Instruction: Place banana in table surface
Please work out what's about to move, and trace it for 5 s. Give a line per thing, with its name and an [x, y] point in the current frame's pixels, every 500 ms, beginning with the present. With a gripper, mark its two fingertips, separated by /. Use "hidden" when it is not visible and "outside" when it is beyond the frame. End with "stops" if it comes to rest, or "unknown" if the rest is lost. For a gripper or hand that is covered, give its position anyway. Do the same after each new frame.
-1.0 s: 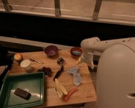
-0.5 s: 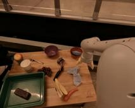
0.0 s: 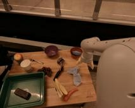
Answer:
robot's right gripper: [79, 65]/[93, 68] [79, 65]/[93, 68] [79, 65]/[93, 68] [79, 65]/[93, 68] [70, 71]/[84, 70] [60, 80]/[74, 76] [51, 88]/[66, 80] [51, 85]/[65, 78] [53, 83]/[66, 78] [56, 83]/[64, 80] [59, 81]/[62, 80]

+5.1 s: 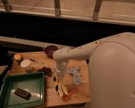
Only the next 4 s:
peeled yellow banana: [62, 88] [63, 83] [63, 73] [63, 64] [64, 63] [68, 59] [70, 60] [71, 63] [72, 64]
robot's right gripper: [59, 81]/[62, 80] [60, 74]/[64, 73] [64, 62]/[67, 62] [65, 56]/[68, 56] [65, 56]/[68, 56] [71, 52]/[74, 53] [72, 54]/[79, 59] [72, 53]/[80, 61] [70, 51]/[80, 58]

